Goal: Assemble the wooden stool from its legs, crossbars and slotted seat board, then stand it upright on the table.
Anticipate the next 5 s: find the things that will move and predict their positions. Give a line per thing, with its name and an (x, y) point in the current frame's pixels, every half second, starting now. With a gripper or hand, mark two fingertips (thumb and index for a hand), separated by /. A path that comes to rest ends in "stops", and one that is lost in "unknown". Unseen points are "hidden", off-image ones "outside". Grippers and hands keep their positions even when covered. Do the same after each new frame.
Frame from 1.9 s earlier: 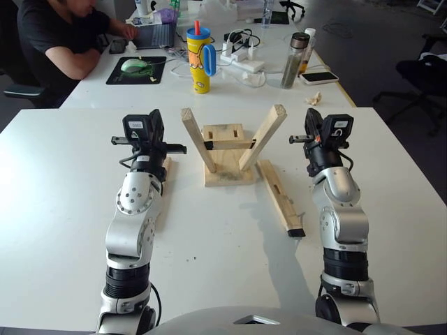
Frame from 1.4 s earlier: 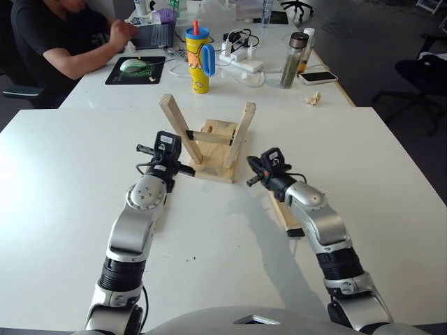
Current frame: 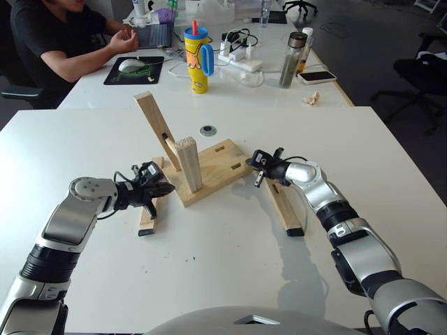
wooden seat board with two legs attached: (196, 159) (201, 158) (206, 157) (210, 157) (213, 158) stops
short wooden crossbar with black ends: (142, 186) (142, 186) (142, 186) (142, 185) (142, 185) (143, 184) (143, 183) (144, 183) (161, 164) (193, 156) (215, 155)
left gripper: (172, 186)/(175, 188) (181, 182)/(183, 185) (190, 179)/(192, 182) (173, 179)/(180, 182) (151, 179)/(162, 182) (133, 180)/(147, 183) (135, 182)/(147, 185) (137, 185)/(147, 187) (153, 167)/(163, 173) (182, 160)/(192, 168) (195, 159)/(206, 168)
right gripper: (246, 162)/(248, 160) (233, 180)/(234, 177) (220, 197)/(221, 195) (219, 188)/(223, 184) (222, 172)/(229, 167) (224, 159)/(234, 153) (223, 160)/(234, 154) (223, 161)/(233, 156) (219, 153)/(227, 150) (218, 134)/(225, 136) (223, 126)/(231, 128)
hand on the left: (131, 34)/(135, 32) (130, 38)/(135, 37) (130, 41)/(134, 43) (131, 41)/(135, 44) (132, 40)/(137, 43) (128, 38)/(133, 41) (107, 31)/(107, 31) (85, 25)/(82, 21) (95, 27)/(96, 23) (104, 29)/(110, 26) (108, 29)/(115, 27)

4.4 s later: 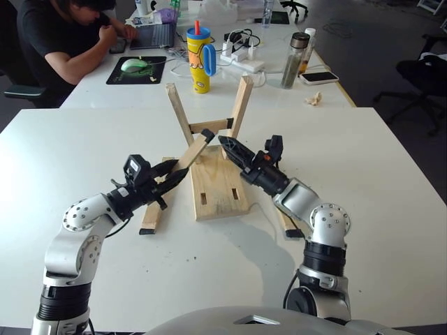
short wooden crossbar with black ends: (189, 156) (209, 154) (239, 160) (268, 165) (288, 169) (291, 172) (288, 174) stops
left gripper: (179, 160)/(189, 168) (196, 160)/(206, 169) (192, 156)/(204, 164) (189, 151)/(203, 159) (190, 149)/(204, 156) (195, 150)/(209, 157) (196, 151)/(210, 159) (195, 151)/(209, 159) (196, 154)/(210, 161) stops
right gripper: (219, 137)/(225, 138) (217, 125)/(225, 126) (247, 133)/(256, 133) (277, 140)/(286, 140) (296, 147)/(306, 146) (298, 151)/(307, 151) (293, 154)/(302, 154) stops
hand on the left: (103, 29)/(109, 26) (108, 29)/(115, 27) (108, 29)/(115, 28) (109, 29)/(116, 28) stops

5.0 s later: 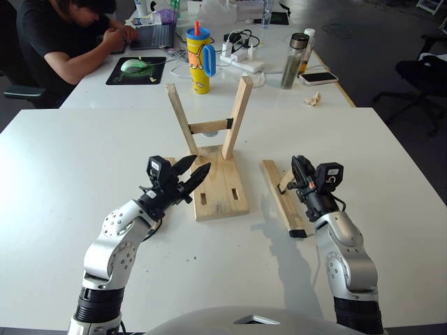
short wooden crossbar with black ends: (288, 177) (286, 176) (284, 173) (284, 169) stops
slotted wooden leg: (283, 198) (282, 196) (281, 192) (281, 190) stops
right gripper: (293, 157)/(302, 156) (289, 156)/(297, 155) (285, 155)/(296, 151) (295, 108)/(303, 104) (287, 91)/(292, 90) (278, 116)/(283, 115) (306, 50)/(312, 47) (279, 120)/(283, 119) (255, 169)/(260, 166) (273, 192)/(289, 186) (277, 198)/(293, 193)
hand on the left: (112, 30)/(119, 29) (112, 31)/(119, 30) (111, 30)/(118, 30) (112, 30)/(119, 29) (112, 30)/(119, 29) (114, 29)/(120, 29) (112, 29)/(119, 29) (103, 26)/(109, 21) (102, 24)/(109, 20) (98, 26)/(105, 21) (98, 25)/(105, 20)

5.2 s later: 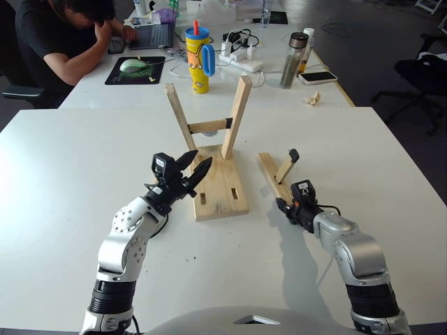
wooden seat board with two legs attached: (215, 158) (215, 158) (215, 158) (215, 158) (215, 158) (215, 158) (215, 158) (214, 147) stops
short wooden crossbar with black ends: (286, 167) (287, 109) (288, 51) (266, 106) (264, 116) (219, 121) (195, 121) (193, 119) (205, 140) (216, 145) (222, 152)
slotted wooden leg: (281, 188) (256, 134) (230, 80) (223, 143) (223, 153) (184, 151) (164, 145) (163, 140) (176, 155) (184, 156) (190, 159)
left gripper: (198, 150)/(212, 157) (195, 132)/(208, 138) (192, 114)/(205, 119) (186, 98)/(193, 99) (191, 119)/(198, 119) (157, 123)/(163, 125) (141, 120)/(147, 124) (144, 116)/(151, 122) (162, 131)/(170, 142) (175, 132)/(183, 146) (182, 137)/(192, 152)
right gripper: (277, 199)/(291, 195) (261, 159)/(276, 151) (245, 120)/(261, 108) (247, 173)/(253, 159) (247, 181)/(252, 166) (250, 205)/(254, 186) (238, 217)/(242, 194) (237, 200)/(241, 178) (229, 172)/(240, 162) (230, 185)/(240, 175) (227, 188)/(238, 177)
hand on the left: (98, 25)/(105, 20) (101, 26)/(108, 22) (104, 27)/(110, 24) (94, 29)/(99, 25) (94, 29)/(98, 25) (93, 28)/(97, 23) (93, 28)/(96, 23) (93, 31)/(96, 27) (92, 33)/(95, 29) (92, 36)/(96, 32) (94, 37)/(99, 33)

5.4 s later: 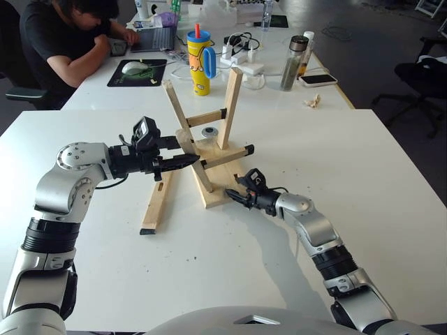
wooden seat board with two legs attached: (214, 149) (215, 151) (216, 150) (215, 149) (216, 149) (217, 147) (216, 147) (210, 148) (202, 149) stops
short wooden crossbar with black ends: (228, 157) (229, 162) (231, 163) (231, 163) (231, 162) (233, 161) (231, 161) (215, 165) (189, 169) stops
slotted wooden leg: (194, 161) (197, 165) (198, 166) (198, 166) (198, 166) (198, 165) (197, 165) (180, 164) (152, 160) stops
slotted wooden leg: (158, 195) (159, 197) (159, 196) (158, 195) (158, 195) (158, 195) (158, 195) (155, 195) (73, 50) (197, 107) (265, 163)
left gripper: (189, 142)/(200, 157) (191, 147)/(203, 164) (159, 107)/(171, 122) (196, 102)/(204, 112) (167, 101)/(181, 106) (138, 181)/(163, 182) (142, 200)/(165, 200) (145, 202)/(161, 204) (61, 80)/(89, 78) (171, 132)/(191, 140) (233, 179)/(248, 193)
right gripper: (225, 190)/(236, 179) (224, 193)/(234, 182) (220, 191)/(231, 179) (218, 190)/(228, 177) (222, 190)/(232, 177) (244, 193)/(254, 180) (250, 206)/(258, 193) (233, 208)/(240, 193) (213, 215)/(219, 200) (248, 192)/(250, 183) (278, 177)/(280, 170)
hand on the left: (96, 38)/(101, 34) (99, 42)/(104, 37) (98, 37)/(103, 32) (96, 35)/(102, 29) (94, 35)/(100, 28) (94, 31)/(100, 26) (91, 30)/(98, 22) (92, 34)/(98, 29) (102, 31)/(110, 28) (106, 30)/(114, 28) (108, 30)/(117, 29)

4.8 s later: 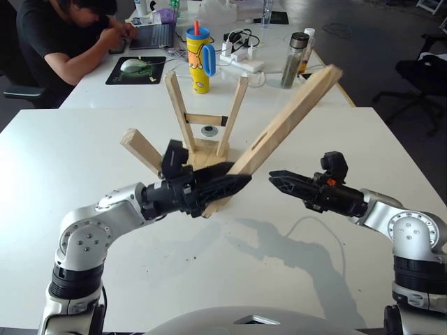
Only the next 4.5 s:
wooden seat board with two legs attached: (202, 149) (202, 149) (202, 149) (202, 149) (201, 149) (200, 149) (194, 147) (190, 145) (189, 143) (188, 141)
short wooden crossbar with black ends: (189, 169) (189, 169) (189, 169) (189, 169) (188, 169) (188, 169) (184, 168) (180, 165) (179, 163) (178, 161)
slotted wooden leg: (152, 160) (152, 160) (152, 160) (151, 160) (150, 160) (150, 160) (146, 160) (142, 159) (141, 157) (141, 155)
slotted wooden leg: (271, 142) (257, 195) (260, 205) (258, 186) (256, 167) (246, 165) (235, 163) (231, 161) (224, 158) (216, 154)
left gripper: (236, 163)/(251, 177) (229, 202)/(242, 217) (232, 209)/(244, 227) (214, 203)/(225, 219) (196, 196)/(207, 211) (200, 196)/(211, 210) (199, 195)/(211, 208) (182, 190)/(196, 201) (177, 188)/(192, 198) (177, 187)/(193, 197)
right gripper: (269, 179)/(270, 172) (291, 175)/(295, 167) (290, 170)/(280, 167) (279, 162)/(276, 156) (268, 154)/(272, 144) (253, 159)/(255, 143) (237, 161)/(239, 143) (234, 161)/(235, 143) (223, 157)/(224, 138) (210, 152)/(212, 133)

